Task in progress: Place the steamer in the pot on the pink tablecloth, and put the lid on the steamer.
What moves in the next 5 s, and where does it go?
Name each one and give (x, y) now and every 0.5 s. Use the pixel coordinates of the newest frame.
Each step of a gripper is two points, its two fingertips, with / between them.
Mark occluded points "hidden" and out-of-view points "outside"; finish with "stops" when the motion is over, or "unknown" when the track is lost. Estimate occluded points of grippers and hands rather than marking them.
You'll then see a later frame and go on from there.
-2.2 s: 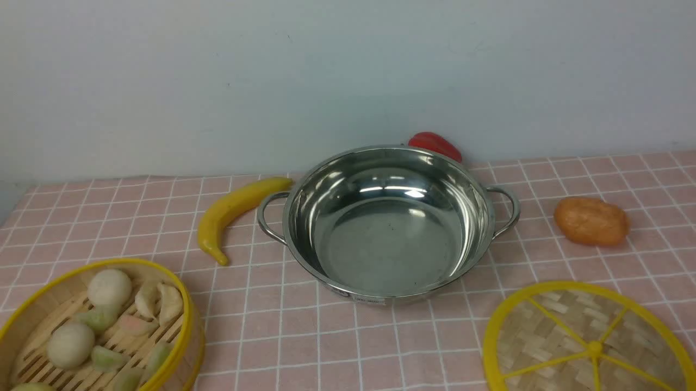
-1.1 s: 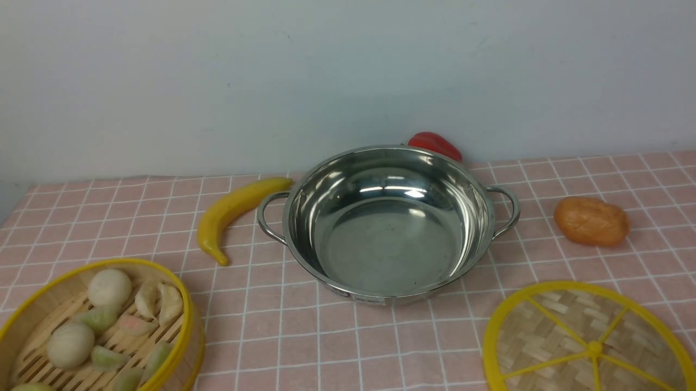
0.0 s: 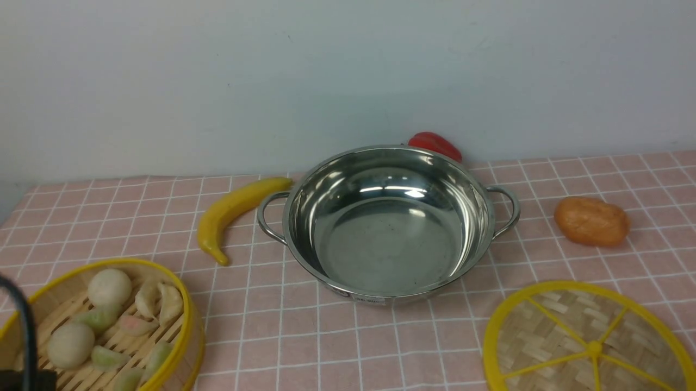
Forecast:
yellow-rimmed bamboo steamer with buns and dumplings: (95, 342) (95, 342) (95, 342) (93, 343) (109, 319) (204, 262) (343, 195) (386, 205) (391, 224) stops
robot's left gripper: outside/(34, 383) (129, 323)/(148, 329) (176, 315)/(195, 318) (180, 332)/(201, 332) (183, 345)/(188, 345) (238, 197)/(243, 199) (412, 208)/(415, 214) (409, 266)/(410, 271) (413, 268)/(416, 277) (401, 235)/(418, 280) (370, 65)/(372, 67)

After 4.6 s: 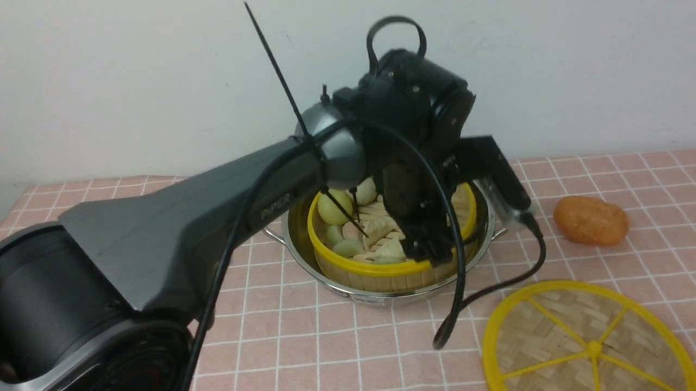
robot's left gripper: (405, 211)/(424, 255) (357, 37)/(357, 37) (343, 11)/(345, 12) (188, 111)/(193, 113) (47, 363)/(55, 362) outside outside outside stops
robot's right gripper: outside outside outside outside outside outside outside outside outside outside (616, 315)/(633, 302)

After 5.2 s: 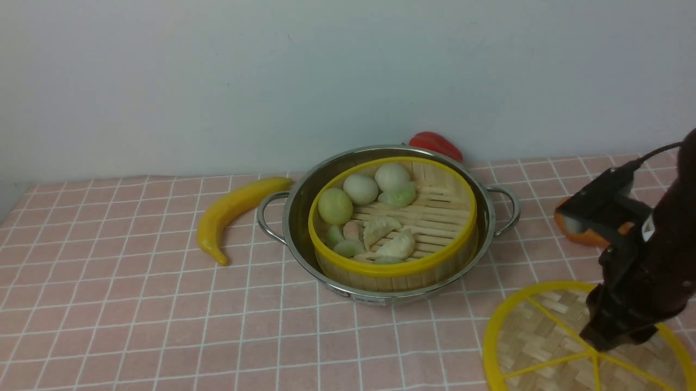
yellow-rimmed woven bamboo lid: (593, 356) (593, 356) (593, 356) (547, 268) (501, 180) (435, 155) (402, 172) (396, 185) (392, 189) (392, 199) (390, 201)
robot's right gripper: (601, 337)/(617, 322) (587, 345)/(604, 332) (595, 358)/(608, 347) (599, 314)/(612, 306) (570, 174)/(583, 166) (425, 127)/(433, 118) (414, 150)/(422, 142) (405, 168)/(413, 159) (400, 165)/(407, 157) (394, 179)/(400, 170) (392, 180)/(398, 171)

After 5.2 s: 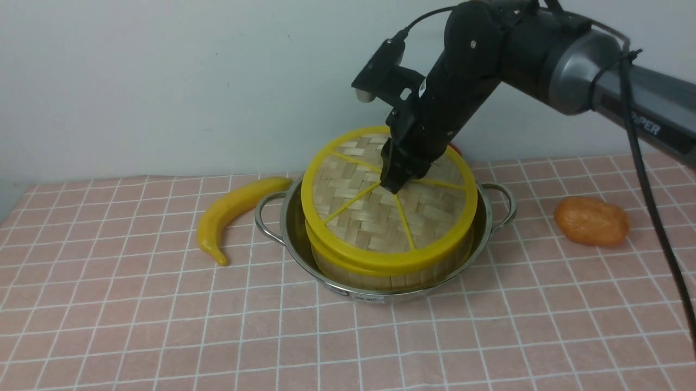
yellow-rimmed woven bamboo lid: (389, 201) (380, 189) (378, 196) (377, 202) stops
robot's right gripper: (389, 179)/(395, 170) (382, 169)/(388, 160) (373, 180)/(379, 172) (367, 184)/(377, 171) (373, 100)/(381, 94) (356, 76)/(356, 76) (481, 184)/(482, 183) outside outside outside outside

